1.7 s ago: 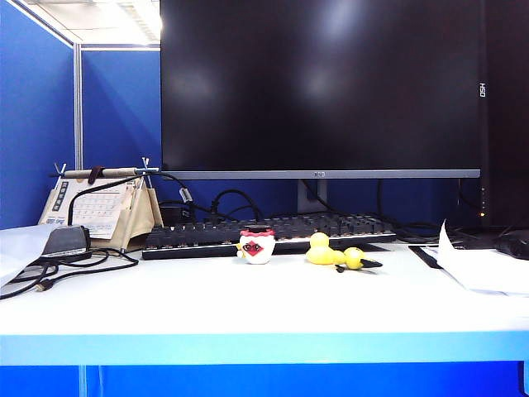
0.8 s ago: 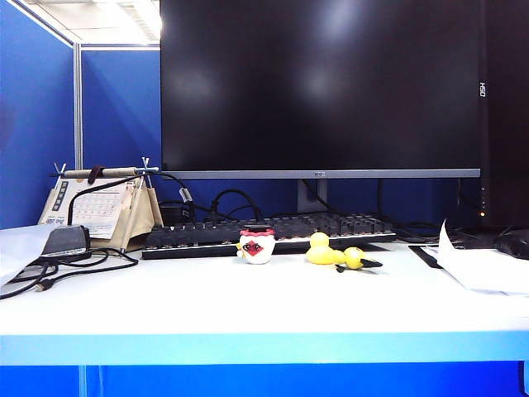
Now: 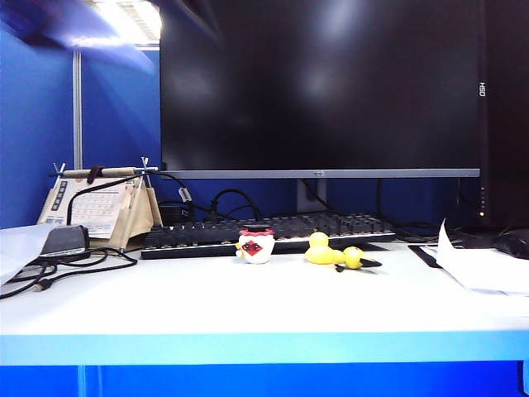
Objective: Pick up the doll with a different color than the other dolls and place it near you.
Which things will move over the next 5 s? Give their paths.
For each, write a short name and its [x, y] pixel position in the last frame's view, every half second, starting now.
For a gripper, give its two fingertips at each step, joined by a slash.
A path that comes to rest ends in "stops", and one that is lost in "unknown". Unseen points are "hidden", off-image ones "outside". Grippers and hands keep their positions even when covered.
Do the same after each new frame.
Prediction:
white and red doll: [256, 246] [256, 246] [256, 245] [257, 245] [257, 245] [257, 243] [258, 240] [267, 240] [282, 241] [297, 241] [302, 241]
yellow rubber duck: [322, 250] [322, 250] [322, 250] [322, 250] [322, 250] [322, 250] [322, 250] [322, 250] [323, 250] [327, 249] [334, 248]
robot's left gripper: [150, 58]/[217, 33] [178, 176]/[233, 157] [230, 223]/[279, 205] [240, 228]/[285, 216] [246, 237]/[291, 227] [250, 246]/[294, 237] [246, 257]/[291, 248] [249, 242]/[292, 232] [262, 246]/[304, 235] [272, 239]/[314, 227] [295, 251]/[340, 240]

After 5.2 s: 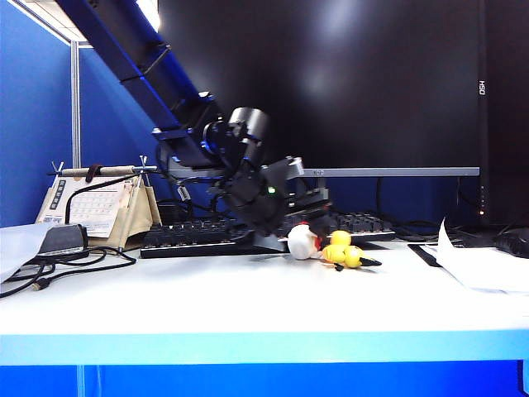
white and red doll: [305, 241] [307, 241] [307, 241] [310, 242] [311, 240] [297, 201] [295, 165] [305, 162] [293, 195] [293, 238] [295, 257]
robot's left gripper: [288, 247]/[332, 236] [295, 219]/[338, 208] [292, 246]/[336, 235] [305, 249]/[331, 242] [308, 248]/[334, 241] [293, 201]/[320, 194] [284, 165]/[312, 154] [283, 166]/[317, 151] [290, 195]/[324, 178] [295, 245]/[326, 228] [292, 257]/[323, 240]

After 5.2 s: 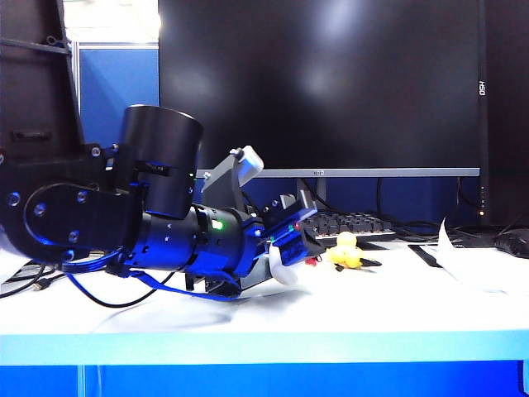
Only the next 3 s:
white and red doll: [296, 260] [304, 262] [320, 270] stops
robot's left gripper: [292, 266]/[323, 250] [298, 269]/[341, 242] [298, 256]/[347, 216] [254, 48]/[258, 44] [89, 23]/[91, 22] outside outside

